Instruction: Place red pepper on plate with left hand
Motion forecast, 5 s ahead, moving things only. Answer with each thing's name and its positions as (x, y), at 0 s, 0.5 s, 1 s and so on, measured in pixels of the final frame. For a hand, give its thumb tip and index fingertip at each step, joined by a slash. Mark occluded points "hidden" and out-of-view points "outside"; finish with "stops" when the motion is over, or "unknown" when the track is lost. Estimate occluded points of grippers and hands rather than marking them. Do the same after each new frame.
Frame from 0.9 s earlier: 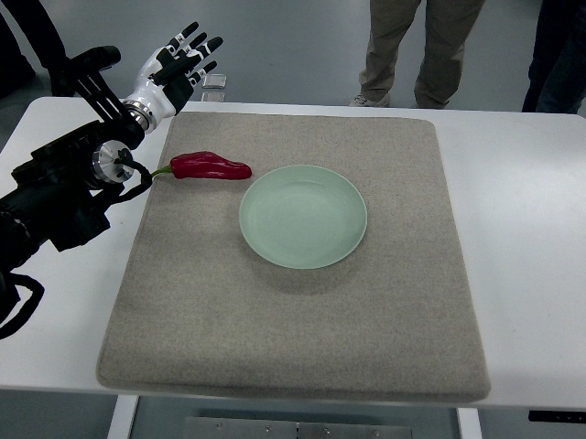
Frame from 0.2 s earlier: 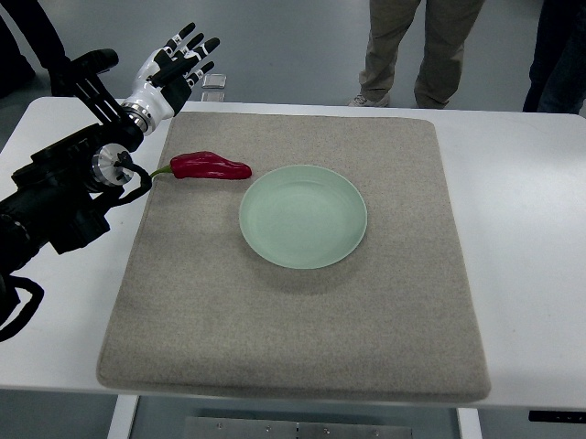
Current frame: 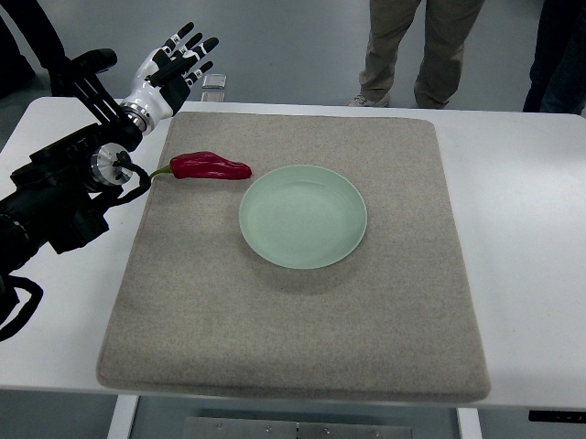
red pepper: (207, 166) (207, 166) (207, 166) (207, 166) (207, 166) (207, 166) (207, 166) (207, 168) (206, 169) (220, 163) (261, 166)
black and white robot hand: (217, 40)/(191, 25) (217, 53)/(192, 37) (242, 85)/(222, 47) (236, 137)/(241, 86) (223, 167)/(244, 112) (208, 181)/(239, 132) (209, 188)/(245, 141) (210, 186)/(238, 151) (210, 181)/(228, 161) (222, 172)/(237, 158) (260, 177)/(279, 162)

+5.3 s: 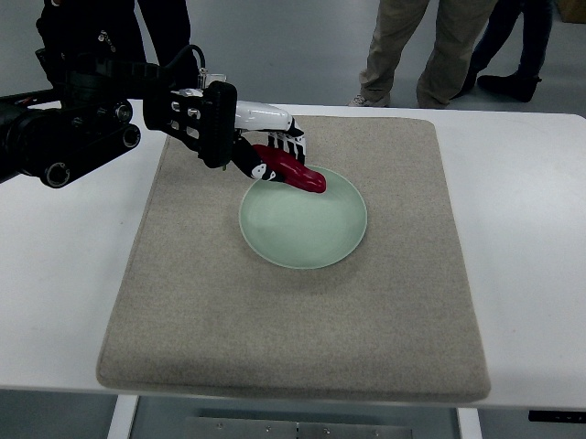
red pepper: (284, 168) (300, 183) (306, 197) (301, 206) (301, 207) (302, 206) (304, 203) (307, 200) stops
black and white robot hand: (282, 179)/(303, 165) (298, 194)/(319, 179) (305, 209)/(325, 194) (299, 220)/(324, 203) (292, 219)/(326, 195) (278, 190)/(308, 157) (259, 134)/(269, 92) (240, 78)/(229, 27) (213, 39)/(192, 2) (199, 31)/(175, 12) (199, 37)/(175, 25)

